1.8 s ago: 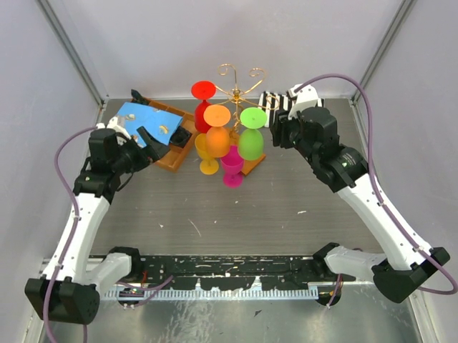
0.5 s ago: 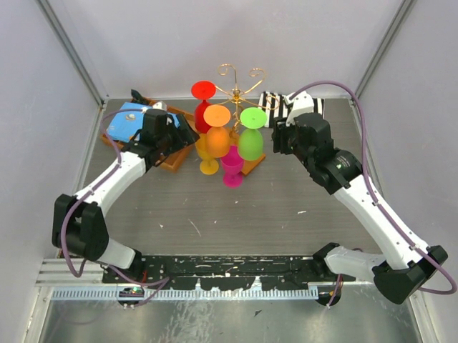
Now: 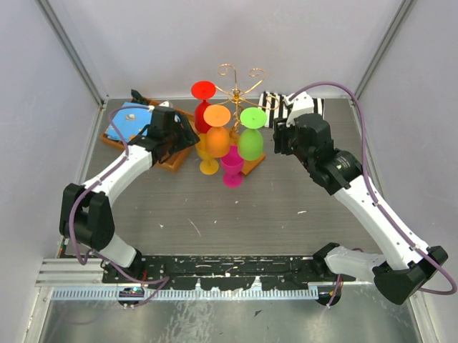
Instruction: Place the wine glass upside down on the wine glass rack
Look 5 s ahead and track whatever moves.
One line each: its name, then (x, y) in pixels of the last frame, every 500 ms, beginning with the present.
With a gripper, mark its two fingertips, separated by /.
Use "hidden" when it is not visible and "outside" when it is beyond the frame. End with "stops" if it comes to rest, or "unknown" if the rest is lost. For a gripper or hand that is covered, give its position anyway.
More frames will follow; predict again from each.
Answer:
yellow wine glass: (207, 152) (204, 152) (201, 151) (194, 151) (188, 156) (183, 163) (180, 175) (195, 194) (213, 198) (220, 193) (220, 192)
robot's left gripper: (184, 145)/(198, 138) (188, 146)/(194, 143) (186, 146)/(188, 146) (180, 146)/(181, 145) (178, 153)/(178, 153) (169, 159)/(169, 159) (161, 170)/(161, 170) (175, 190)/(175, 190) (199, 193)/(199, 193) (202, 187)/(202, 187) (202, 185)/(202, 185)
robot's right gripper: (275, 136)/(290, 133) (276, 136)/(290, 133) (275, 136)/(289, 133) (275, 136)/(289, 133) (274, 137)/(289, 134) (278, 136)/(293, 132) (276, 149)/(292, 146) (256, 188)/(269, 188) (252, 199)/(262, 202) (244, 200)/(251, 203) (242, 200)/(244, 200)

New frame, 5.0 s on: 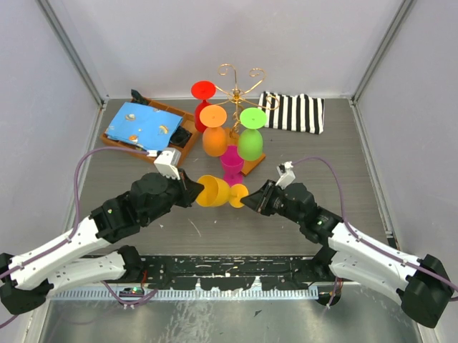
yellow wine glass: (220, 192) (219, 189) (230, 184) (224, 202) (232, 227) (232, 235) (231, 235) (231, 228) (232, 221) (234, 215) (247, 211)
robot's left gripper: (202, 185)/(202, 185) (191, 183)/(205, 186) (158, 171)/(174, 179) (165, 166)/(182, 183) (196, 173)/(204, 199) (222, 191)/(221, 208) (225, 195)/(224, 205) (225, 197)/(225, 202) (226, 198)/(226, 198) (216, 182)/(216, 182) (236, 190)/(236, 190)
robot's right gripper: (242, 200)/(244, 200) (246, 198)/(246, 198) (261, 187)/(261, 187) (256, 182)/(256, 182) (250, 196)/(250, 195) (247, 201)/(247, 200) (244, 201)/(244, 200) (241, 201)/(241, 200) (242, 201)/(242, 191) (255, 191)/(262, 176) (261, 193)/(272, 183)

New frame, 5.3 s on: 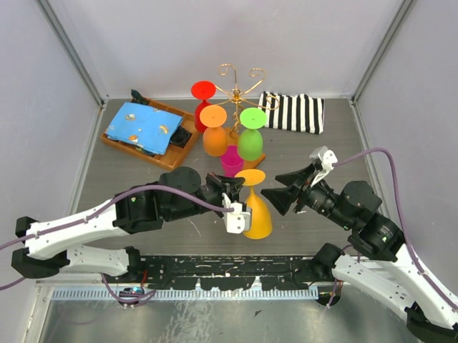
yellow wine glass: (255, 209) (255, 204) (255, 200) (257, 199) (259, 198) (259, 197) (258, 197) (255, 196) (260, 195) (264, 194) (264, 196)
robot's left gripper: (245, 181)/(245, 181) (240, 176)/(240, 176) (240, 173)/(240, 173) (242, 172)/(242, 172) (244, 171)/(244, 171) (245, 170)/(245, 170) (245, 170)/(245, 170) (240, 164)/(242, 177) (224, 151)/(233, 172) (218, 110)/(238, 132) (224, 83)/(254, 99)
robot's right gripper: (261, 189)/(275, 176) (257, 193)/(278, 182) (269, 188)/(286, 177) (256, 184)/(266, 174) (249, 184)/(256, 176) (246, 184)/(251, 177) (247, 181)/(249, 177) (247, 180)/(249, 177) (256, 177)/(259, 175) (261, 177)/(264, 175) (262, 179)/(265, 177)

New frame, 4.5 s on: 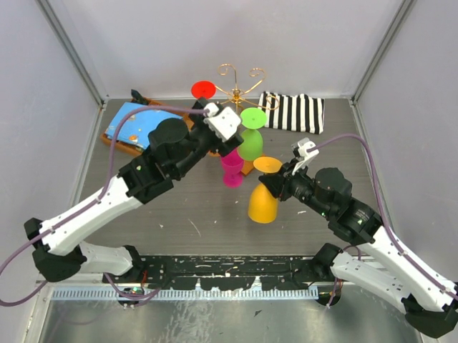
yellow wine glass: (264, 194) (264, 196) (263, 198) (263, 200) (262, 203) (262, 204) stops
robot's left gripper: (218, 105)/(240, 127) (224, 81)/(254, 97) (191, 90)/(222, 101) (92, 113)/(126, 105) (123, 147)/(147, 136) (121, 133)/(145, 122) (122, 94)/(147, 86) (197, 89)/(226, 89) (222, 85)/(248, 87) (228, 88)/(247, 89) (228, 87)/(241, 88)
robot's right gripper: (261, 177)/(264, 175) (262, 179)/(265, 177) (261, 180)/(265, 178) (259, 182)/(263, 181) (259, 185)/(262, 183) (258, 187)/(261, 185) stops

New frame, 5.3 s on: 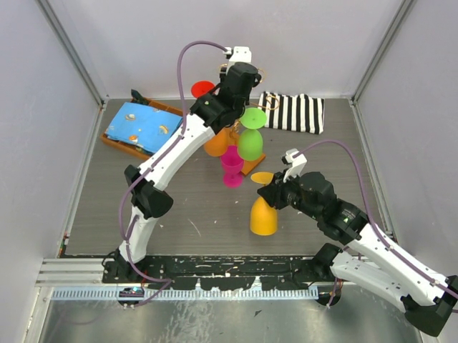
robot's left gripper: (230, 89)/(240, 89) (235, 89)/(240, 90) (235, 89)/(239, 90) (237, 90)/(240, 92) (234, 89)/(241, 93) (226, 82)/(243, 88) (228, 77)/(245, 80) (231, 86)/(245, 87) (234, 85)/(239, 85) (233, 84)/(239, 85) (228, 82)/(239, 83)

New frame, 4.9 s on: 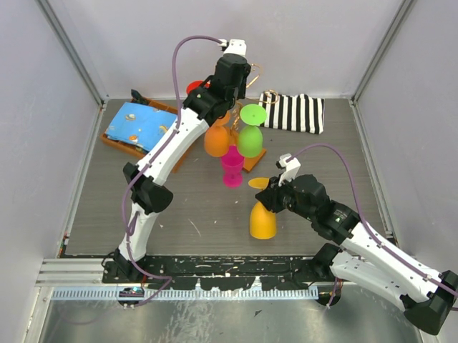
yellow wine glass: (263, 212) (263, 212) (263, 212) (263, 212) (263, 212) (263, 211) (278, 198) (300, 177) (311, 147) (300, 122) (287, 108)
robot's left gripper: (228, 82)/(239, 83) (225, 82)/(240, 83) (232, 82)/(240, 83) (237, 83)/(242, 85) (237, 83)/(244, 87) (234, 75)/(251, 82) (232, 67)/(251, 75) (192, 90)/(214, 98) (184, 110)/(206, 118) (183, 114)/(205, 123) (186, 113)/(208, 123)
robot's right gripper: (257, 196)/(260, 194) (257, 196)/(260, 194) (257, 196)/(260, 194) (257, 196)/(260, 194) (257, 196)/(260, 195) (257, 196)/(260, 195) (273, 183)/(277, 182) (302, 161)/(307, 162) (328, 131)/(332, 132) (303, 109)/(307, 109) (289, 93)/(292, 92)

